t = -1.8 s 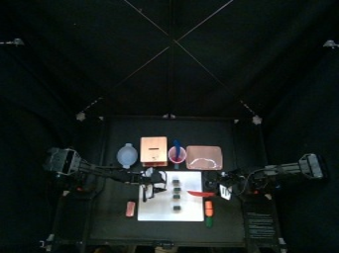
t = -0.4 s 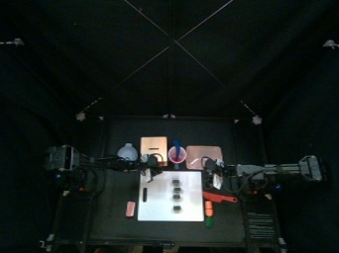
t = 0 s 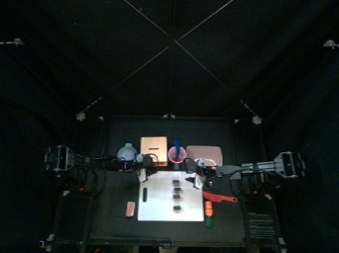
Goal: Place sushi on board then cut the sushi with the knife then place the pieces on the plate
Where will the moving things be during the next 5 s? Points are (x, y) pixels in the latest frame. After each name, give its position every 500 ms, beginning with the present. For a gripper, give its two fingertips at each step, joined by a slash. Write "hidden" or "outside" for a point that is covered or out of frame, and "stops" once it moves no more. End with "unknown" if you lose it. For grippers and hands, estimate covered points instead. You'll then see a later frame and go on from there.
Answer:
sushi roll piece: (176, 183) (176, 183) (176, 183) (178, 180) (182, 174) (187, 167) (192, 160) stops
right gripper: (185, 180)/(187, 171) (176, 185)/(177, 177) (174, 185)/(175, 179) (176, 182)/(176, 177) (180, 176)/(181, 171) (184, 169)/(186, 164) (188, 162)/(192, 157) (181, 176)/(185, 170) (175, 190)/(177, 184) (175, 191)/(176, 186) (174, 193)/(176, 187)

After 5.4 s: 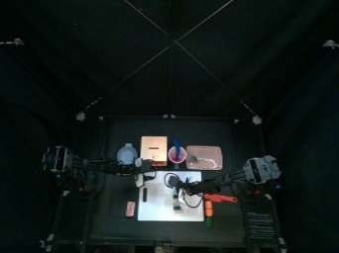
sushi roll piece: (178, 190) (193, 182) (200, 168) (204, 160) stops
sushi roll piece: (177, 198) (177, 198) (177, 198) (177, 198) (177, 198) (177, 198) (177, 198) (178, 197) (179, 197) (187, 186) (202, 168)
right gripper: (175, 192)/(177, 187) (190, 183)/(192, 179) (197, 170)/(200, 165) (201, 162)/(204, 157) (196, 168)/(199, 162) (186, 184)/(187, 176) (177, 199)/(175, 191) (177, 199)/(176, 192) (176, 199)/(177, 193) (185, 188)/(186, 183) (199, 169)/(202, 164)

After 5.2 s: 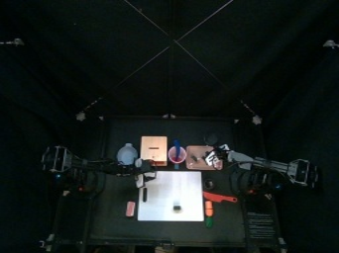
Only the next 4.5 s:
sushi roll piece: (177, 209) (177, 209) (177, 209) (177, 209) (177, 209) (177, 209) (177, 209) (185, 198) (197, 162) (198, 153)
right gripper: (205, 161)/(208, 157) (207, 160)/(211, 155) (204, 157)/(209, 151) (191, 190)/(187, 184) (178, 209)/(176, 203) (175, 211)/(175, 205) (175, 211)/(175, 205) (183, 200)/(182, 195) (195, 164)/(197, 159) (195, 156)/(198, 150)

